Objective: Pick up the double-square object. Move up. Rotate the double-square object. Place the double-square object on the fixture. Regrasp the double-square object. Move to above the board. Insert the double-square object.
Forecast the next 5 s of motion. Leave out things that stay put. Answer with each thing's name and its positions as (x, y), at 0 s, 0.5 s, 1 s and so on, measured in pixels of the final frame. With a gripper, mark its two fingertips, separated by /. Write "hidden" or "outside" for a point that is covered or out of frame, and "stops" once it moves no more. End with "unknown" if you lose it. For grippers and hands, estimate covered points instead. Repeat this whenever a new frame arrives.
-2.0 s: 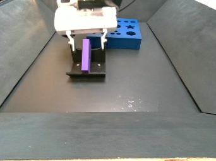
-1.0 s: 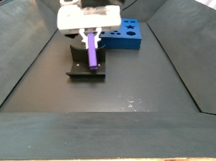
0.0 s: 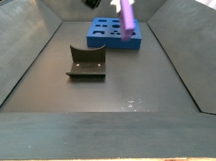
purple double-square block: (127, 18) (150, 1) (155, 4) (151, 6) (149, 7) (148, 8) (148, 8) (148, 8) (148, 7) (148, 7) (147, 14)
gripper: (119, 13)/(133, 13) outside outside outside outside outside outside/(158, 1) outside/(157, 1) outside/(156, 1) outside/(154, 1) (148, 8)/(152, 12)

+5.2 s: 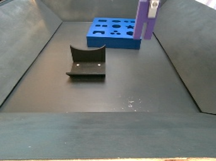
purple double-square block: (146, 19) (142, 36) (140, 47) (138, 54) stops
gripper: (147, 16)/(151, 20) (143, 31)/(147, 36) (141, 44)/(144, 49) (139, 46)/(143, 56) (139, 36)/(146, 48) (140, 28)/(151, 38) (137, 29)/(155, 38) (134, 30)/(158, 37) (132, 32)/(159, 36) (132, 33)/(158, 34) (131, 41)/(156, 42)

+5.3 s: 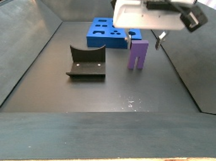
purple double-square block: (138, 54) (142, 54) (143, 43) (146, 28) (147, 11) (140, 0) hidden hidden hidden hidden hidden
gripper: (130, 49)/(154, 49) (135, 53)/(146, 53) (136, 43)/(148, 43) (137, 26)/(151, 26) (140, 4)/(156, 5) outside outside outside outside outside outside

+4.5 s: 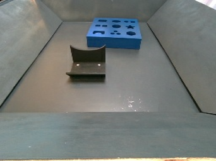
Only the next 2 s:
purple double-square block: hidden hidden (102, 0) (101, 2) (101, 10)
gripper: outside outside outside (97, 0)/(106, 2) (97, 10)/(105, 11)

